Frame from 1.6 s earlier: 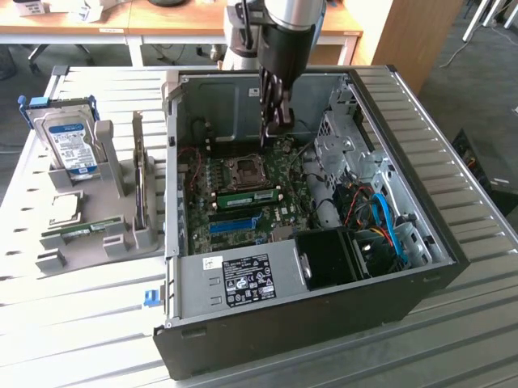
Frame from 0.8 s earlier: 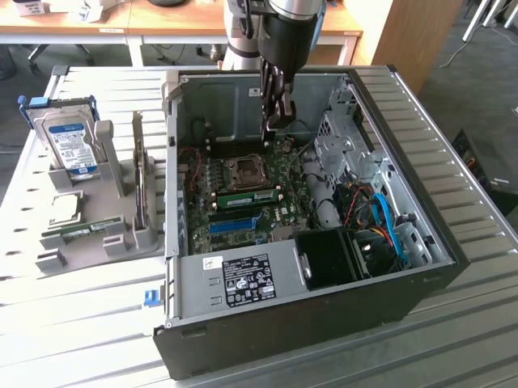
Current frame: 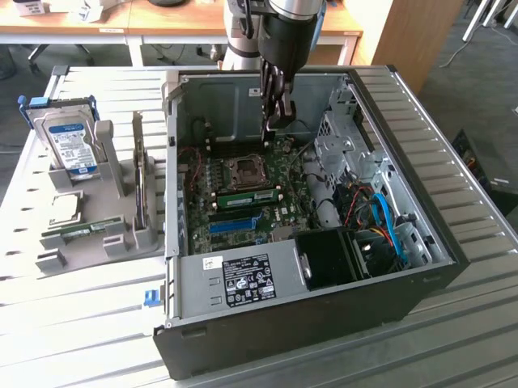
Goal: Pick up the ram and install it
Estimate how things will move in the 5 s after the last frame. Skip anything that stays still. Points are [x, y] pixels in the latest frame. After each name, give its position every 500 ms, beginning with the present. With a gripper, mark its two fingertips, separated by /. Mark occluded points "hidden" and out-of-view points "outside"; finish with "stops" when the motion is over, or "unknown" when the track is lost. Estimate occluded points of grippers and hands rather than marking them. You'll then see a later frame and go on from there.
black robot gripper: [265, 139]/[267, 142] [265, 139]/[267, 142] [266, 138]/[267, 141] [269, 136]/[271, 140] [278, 136]/[279, 139] [280, 136]/[281, 140] [281, 138]/[282, 142] [280, 143]/[282, 146] [280, 147]/[281, 150] [279, 151]/[281, 154] [279, 155]/[280, 158]

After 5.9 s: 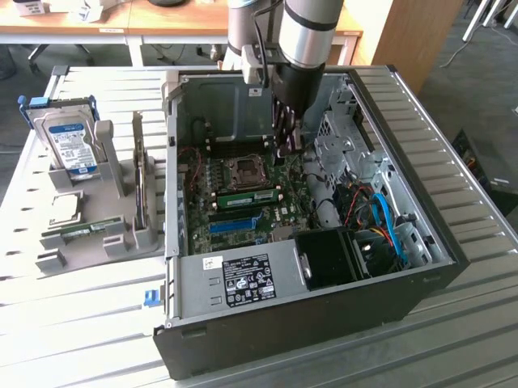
black robot gripper: [278, 162]/[279, 166] [277, 165]/[279, 168] [277, 168]/[279, 171] [277, 170]/[279, 174] [277, 173]/[278, 176] [276, 175]/[278, 178] [276, 177]/[278, 180] [276, 178]/[278, 181] stops

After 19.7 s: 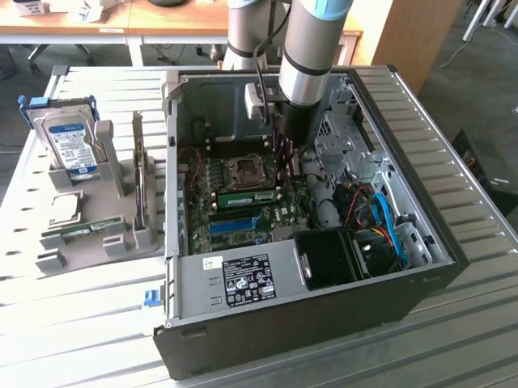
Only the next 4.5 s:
black robot gripper: [279, 183]/[281, 187] [273, 184]/[274, 187] [267, 185]/[268, 188] [260, 185]/[261, 188] [254, 186]/[255, 189] [248, 187]/[249, 190] [243, 188]/[244, 191] [239, 188]/[240, 192] [236, 188]/[237, 191] [235, 188]/[236, 191]

